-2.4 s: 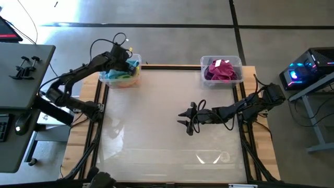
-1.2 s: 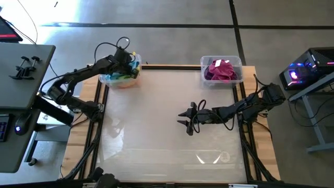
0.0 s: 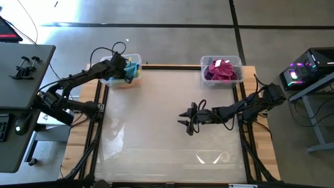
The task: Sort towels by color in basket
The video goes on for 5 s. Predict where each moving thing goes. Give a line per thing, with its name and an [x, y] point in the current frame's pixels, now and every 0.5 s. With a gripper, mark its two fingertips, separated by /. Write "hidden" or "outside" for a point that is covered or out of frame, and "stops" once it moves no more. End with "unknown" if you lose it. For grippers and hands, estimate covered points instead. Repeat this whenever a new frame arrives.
robot's left gripper: [124, 74]/[124, 74] [127, 67]/[127, 67] [143, 78]/[143, 78] [148, 95]/[148, 95] [146, 99]/[146, 99] [146, 100]/[146, 100] [139, 98]/[139, 98] [133, 97]/[133, 97] [131, 102]/[131, 102] [131, 107]/[131, 107] [132, 109]/[132, 109]
robot's right gripper: [178, 121]/[179, 116] [189, 119]/[189, 114] [204, 117]/[203, 111] [208, 121]/[207, 115] [210, 120]/[210, 119] [211, 115]/[211, 115] [210, 112]/[210, 112] stops

